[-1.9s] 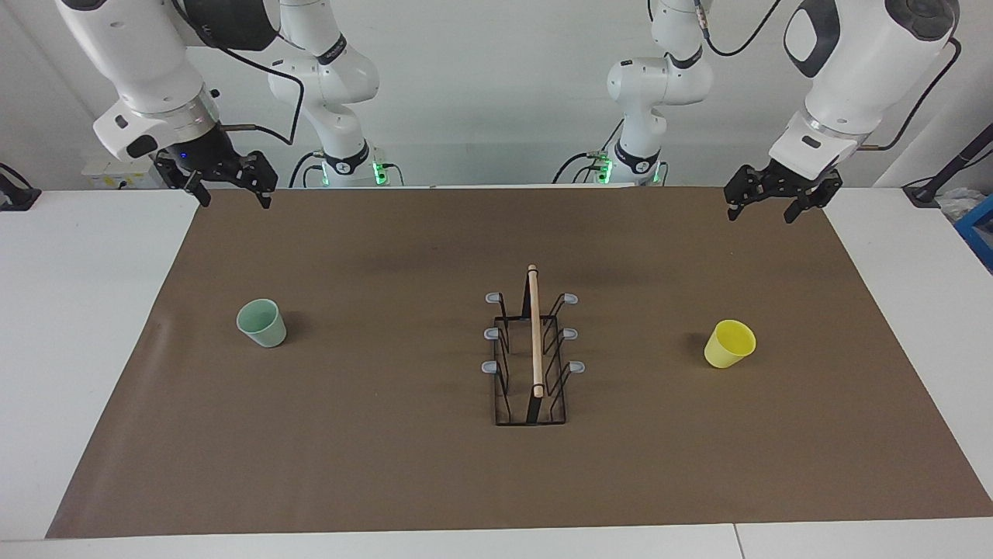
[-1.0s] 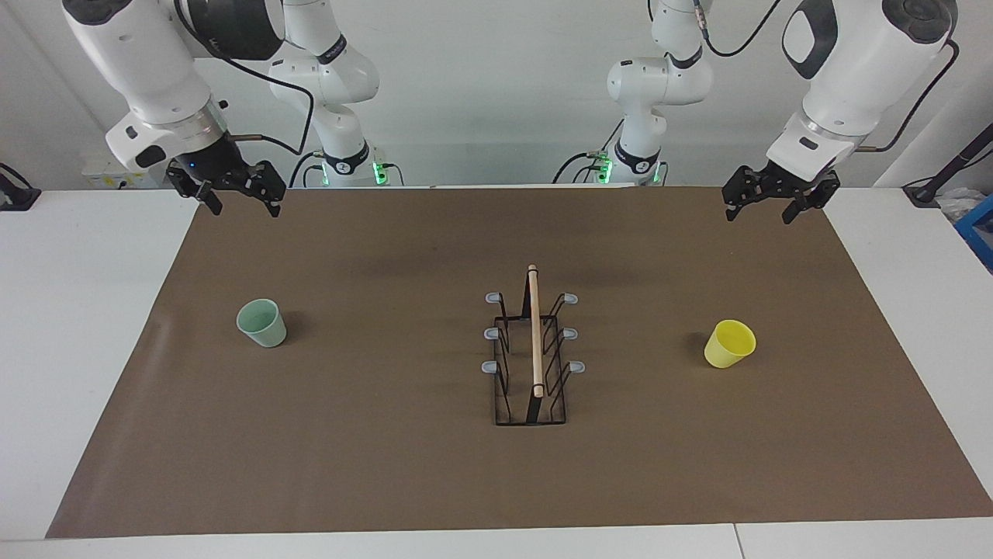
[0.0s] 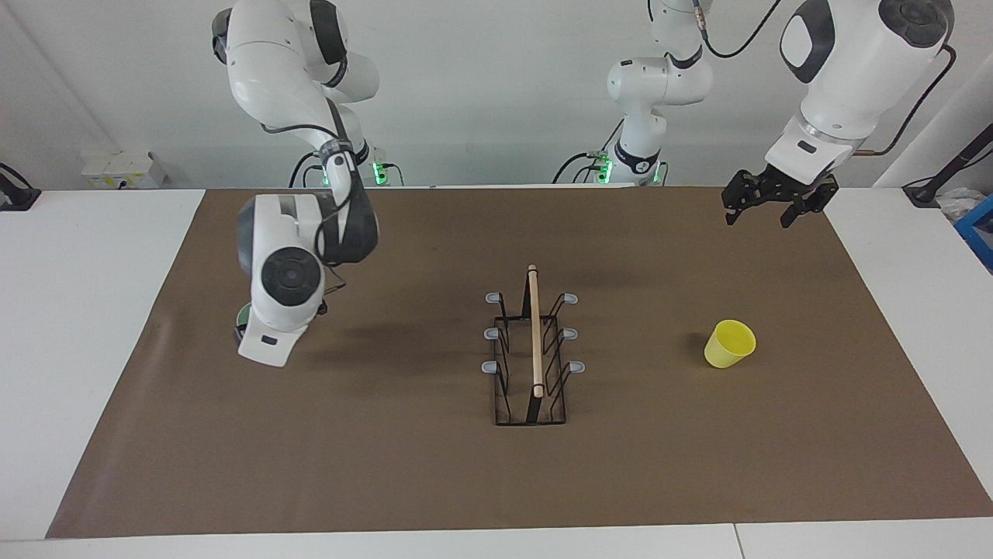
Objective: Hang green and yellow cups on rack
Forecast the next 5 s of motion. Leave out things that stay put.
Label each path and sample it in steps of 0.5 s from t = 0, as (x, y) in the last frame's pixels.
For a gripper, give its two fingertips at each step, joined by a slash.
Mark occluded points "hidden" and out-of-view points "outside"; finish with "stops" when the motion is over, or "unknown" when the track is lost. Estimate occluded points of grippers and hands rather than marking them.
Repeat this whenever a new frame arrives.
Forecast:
green cup: (262, 323) (262, 323) (262, 323) (261, 322) (261, 321) (260, 320) (273, 322) (308, 307) (352, 287) (394, 287) (434, 278)
robot's left gripper: (733, 220)/(784, 222) (738, 234)/(786, 236) (765, 287)/(806, 280) (794, 339)/(817, 316) (820, 380)/(808, 341) (812, 384)/(784, 343) (790, 360)/(760, 322) (771, 361)/(739, 327) (755, 368)/(721, 335) (746, 363)/(712, 330) (733, 368)/(699, 336)
robot's right gripper: (254, 338)/(302, 319) (275, 347)/(297, 310) (274, 344)/(286, 306) (264, 343)/(275, 306) (250, 344)/(262, 308) (249, 341)/(259, 313) (259, 346)/(271, 320) (293, 320)/(314, 296) (332, 299)/(358, 276) (383, 305)/(410, 279) (432, 307)/(459, 279)

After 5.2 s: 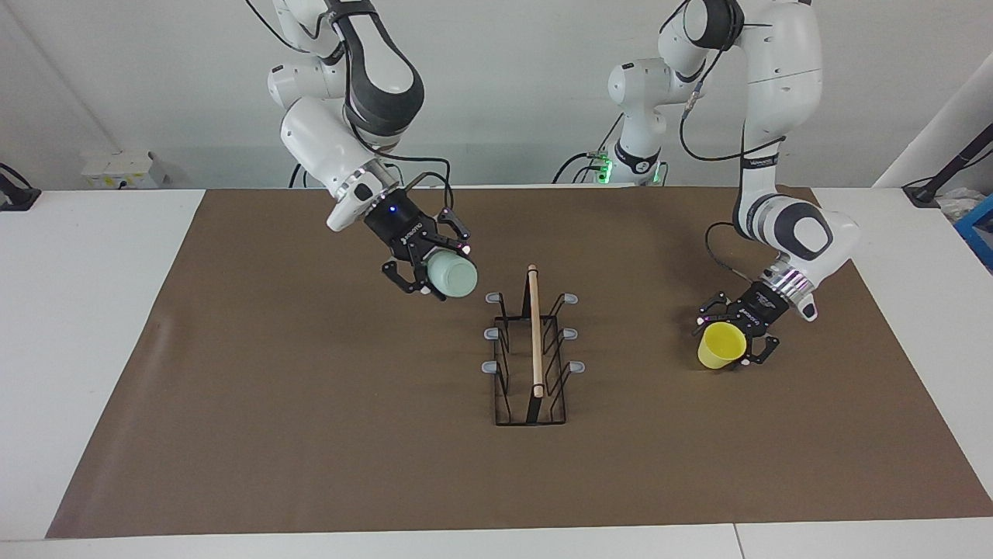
green cup: (450, 273) (457, 266) (476, 269) (483, 275) (494, 279) (500, 286) (497, 295) (499, 307) stops
yellow cup: (722, 345) (698, 360) (705, 356) (726, 333) (721, 306) (688, 288) (639, 282) (604, 284) (588, 294) (580, 299) (569, 301)
robot's left gripper: (730, 370)/(696, 339) (713, 376)/(686, 355) (719, 376)/(690, 355) (749, 351)/(720, 332) (741, 321)/(725, 301) (686, 308)/(690, 289) (637, 301)/(654, 285) (591, 301)/(617, 288) (576, 309)/(604, 296) (569, 315)/(595, 302) (559, 314)/(585, 301)
robot's right gripper: (446, 299)/(474, 272) (456, 289)/(484, 261) (477, 288)/(501, 259) (484, 297)/(507, 271) (493, 300)/(514, 274) (503, 303)/(523, 277) (499, 314)/(519, 289) (492, 321)/(517, 289) (477, 318)/(508, 285) (437, 315)/(470, 287) (370, 336)/(401, 309)

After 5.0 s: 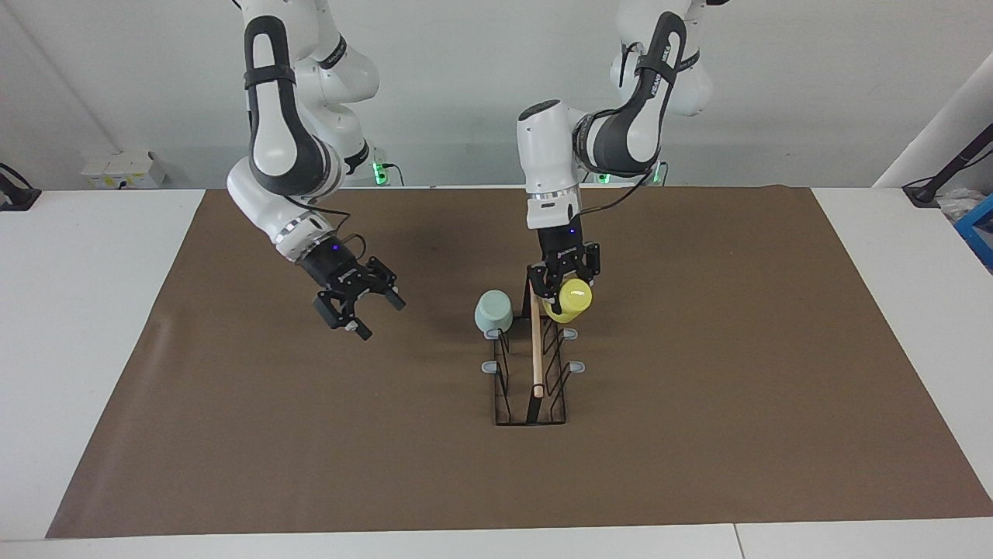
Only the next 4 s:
robot's left gripper: (559, 314)/(585, 301) (557, 311)/(593, 294) (594, 320)/(627, 300) (671, 334)/(707, 315) (729, 305)/(775, 295) (752, 261)/(803, 260) (744, 224)/(798, 227) (731, 209)/(784, 214) (729, 209)/(781, 213)
robot's right gripper: (371, 336)/(402, 309) (305, 346)/(330, 317) (262, 349)/(290, 316) (232, 340)/(273, 309) (207, 288)/(264, 271) (195, 219)/(251, 216) (196, 199)/(249, 200) stops

